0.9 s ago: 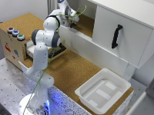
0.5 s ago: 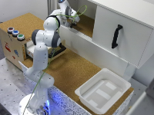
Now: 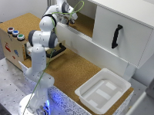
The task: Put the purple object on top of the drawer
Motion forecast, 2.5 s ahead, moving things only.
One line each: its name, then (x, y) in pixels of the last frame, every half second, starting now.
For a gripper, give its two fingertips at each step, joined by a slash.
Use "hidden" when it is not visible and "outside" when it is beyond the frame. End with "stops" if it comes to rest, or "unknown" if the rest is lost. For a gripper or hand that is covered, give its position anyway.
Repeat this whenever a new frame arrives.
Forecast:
small purple object: (72, 22) (65, 23) (59, 24) (59, 22) (58, 21) (56, 21)
gripper: (73, 20)/(71, 19) (66, 21)/(64, 20) (60, 22)/(57, 22) (48, 23)/(45, 23) (42, 24)/(39, 25) (39, 24)/(37, 25)

